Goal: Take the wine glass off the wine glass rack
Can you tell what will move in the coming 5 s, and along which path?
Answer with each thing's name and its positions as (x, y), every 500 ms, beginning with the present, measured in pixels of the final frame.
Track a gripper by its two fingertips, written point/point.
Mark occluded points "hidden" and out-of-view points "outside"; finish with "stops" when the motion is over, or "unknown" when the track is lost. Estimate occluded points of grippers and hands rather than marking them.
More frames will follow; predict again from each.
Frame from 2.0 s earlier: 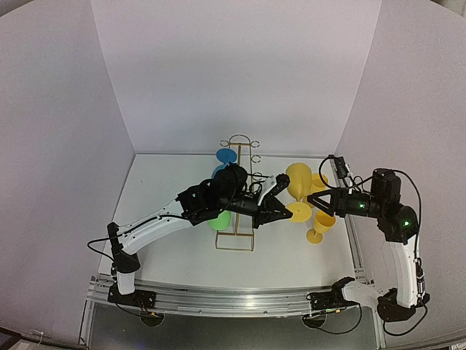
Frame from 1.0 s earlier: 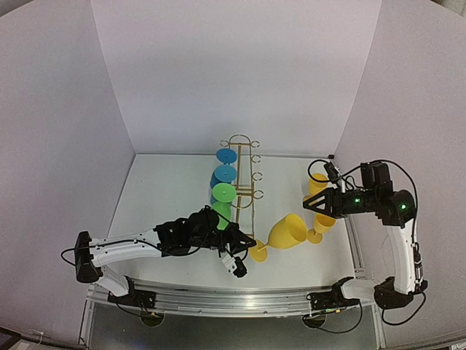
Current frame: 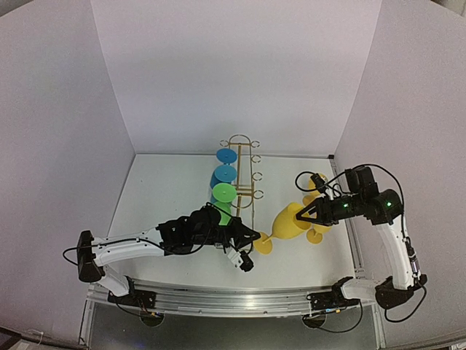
yellow wine glass: (286, 225) (291, 221) (308, 184) (307, 179) (292, 199) (287, 205) (288, 209) stops
left gripper: (261, 235)/(260, 237) (261, 229)/(261, 231) (252, 219)/(249, 236) (221, 186)/(227, 212) (175, 152)/(195, 177) (154, 152)/(178, 171) (154, 152)/(178, 171) (158, 155)/(180, 174) (175, 171)/(190, 188) (198, 174)/(202, 180) (211, 179)/(207, 186)
right gripper: (296, 214)/(297, 219) (302, 211)/(304, 215) (322, 179)/(323, 182) (319, 174)/(320, 177) (298, 192)/(300, 194) (291, 196)/(293, 199) (291, 201)/(293, 203) (291, 201)/(294, 204) (293, 195)/(297, 198) (291, 187)/(294, 192) (292, 185)/(296, 190)

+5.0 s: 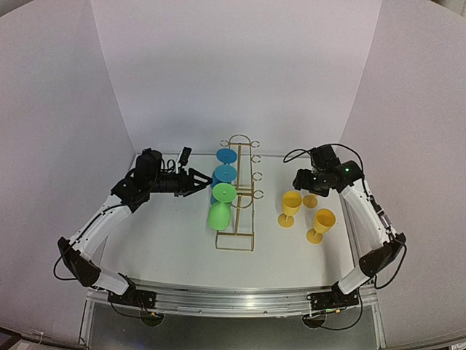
green wine glass: (221, 207) (221, 207) (222, 206) (220, 205) (220, 205) (219, 206) (219, 206) (222, 206) (221, 205) (219, 204) (215, 200)
left gripper: (212, 179)/(207, 187) (219, 186)/(213, 192) (218, 187)/(218, 190) (216, 186)/(216, 188) (215, 185)/(214, 188) (214, 185)/(212, 189) (213, 185)/(211, 189) (214, 185)/(212, 190) (214, 186)/(213, 188) (213, 185)/(212, 187) (208, 181)/(207, 183)

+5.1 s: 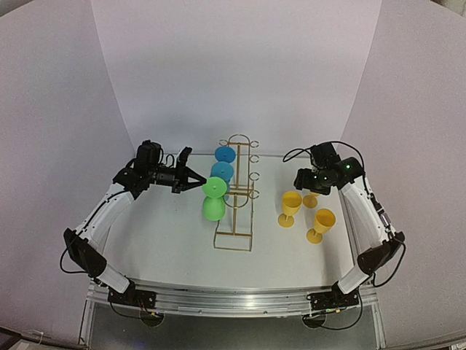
green wine glass: (214, 199) (204, 198) (186, 192) (164, 184) (162, 191) (171, 203) (174, 205) (177, 204) (180, 200) (177, 198) (173, 203)
left gripper: (207, 180)/(206, 182) (198, 182)/(197, 184) (181, 192)/(181, 195) (162, 206)/(162, 209) (155, 221)/(154, 224) (158, 231)/(158, 233) (160, 230)/(160, 233) (160, 230)/(160, 233) (151, 217)/(154, 238) (145, 190)/(157, 201) (162, 193)/(164, 197)
right gripper: (293, 184)/(297, 189) (293, 182)/(296, 187) (288, 174)/(290, 178) (281, 163)/(283, 167) (248, 156)/(249, 159) (192, 176)/(192, 179) (180, 189)/(180, 193) (186, 190)/(187, 192) (189, 186)/(191, 188) (187, 190)/(187, 195) (178, 202)/(179, 206)

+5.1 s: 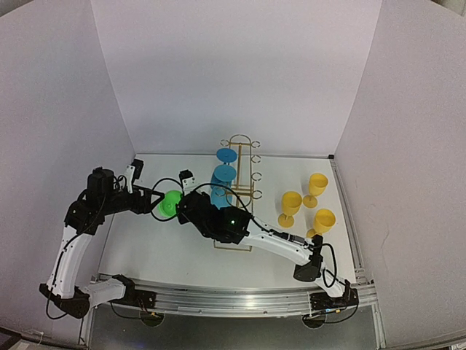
green wine glass: (172, 204) (171, 205) (166, 210) (156, 202) (153, 195) stops
left gripper: (164, 194)/(165, 197) (166, 197)/(166, 200) (159, 198)/(158, 201) (150, 187)/(148, 191) (149, 181)/(147, 185) (149, 179)/(148, 183) (163, 145)/(163, 147) (206, 151)/(205, 154) (221, 166)/(214, 172) (220, 169)/(217, 173) (220, 168)/(219, 170)
right gripper: (177, 204)/(178, 208) (173, 205)/(175, 210) (166, 199)/(169, 206) (170, 191)/(177, 204) (180, 186)/(185, 198) (182, 187)/(186, 199) (215, 168)/(218, 184) (247, 169)/(247, 186) (258, 171)/(257, 190) stops

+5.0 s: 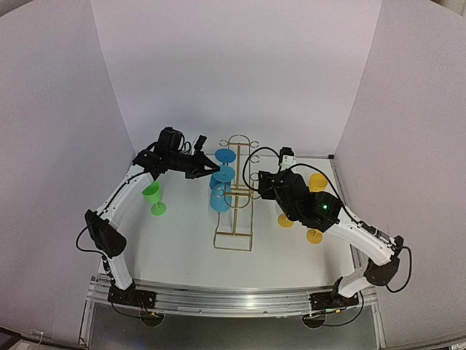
light blue wine glass: (222, 190) (219, 187) (216, 188) (213, 188) (211, 188) (210, 187) (211, 187) (210, 187) (213, 187) stops
left gripper: (220, 168)/(219, 170) (220, 167)/(220, 169) (218, 168)/(216, 171) (215, 169)/(213, 172) (212, 168)/(210, 171) (213, 166)/(204, 175) (215, 166)/(204, 175) (216, 166)/(203, 174) (219, 165)/(206, 175) stops
right gripper: (258, 171)/(258, 190) (258, 171)/(258, 190) (258, 171)/(258, 190) (258, 171)/(258, 190) (258, 171)/(258, 190) (255, 170)/(255, 190) (254, 169)/(254, 189) (254, 169)/(254, 189) (253, 170)/(253, 189) (244, 175)/(244, 193) (241, 179)/(241, 194)

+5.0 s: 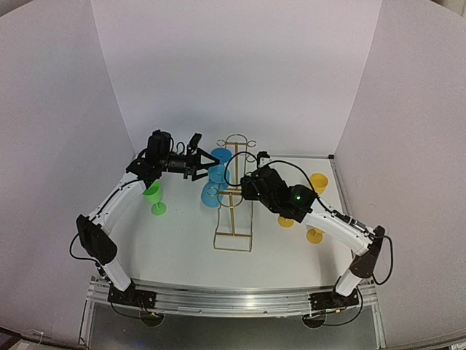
light blue wine glass: (215, 186) (215, 186) (219, 186) (224, 185) (225, 185) (223, 185) (222, 184) (225, 184) (230, 184) (222, 184) (209, 184)
left gripper: (219, 162)/(208, 174) (221, 163)/(209, 174) (216, 168)/(205, 179) (212, 174)/(200, 185) (209, 174)/(200, 186) (213, 169)/(206, 179) (219, 166)/(214, 174) (217, 164)/(213, 170) (216, 164)/(215, 166) (218, 165)/(217, 167) (205, 164)/(205, 166)

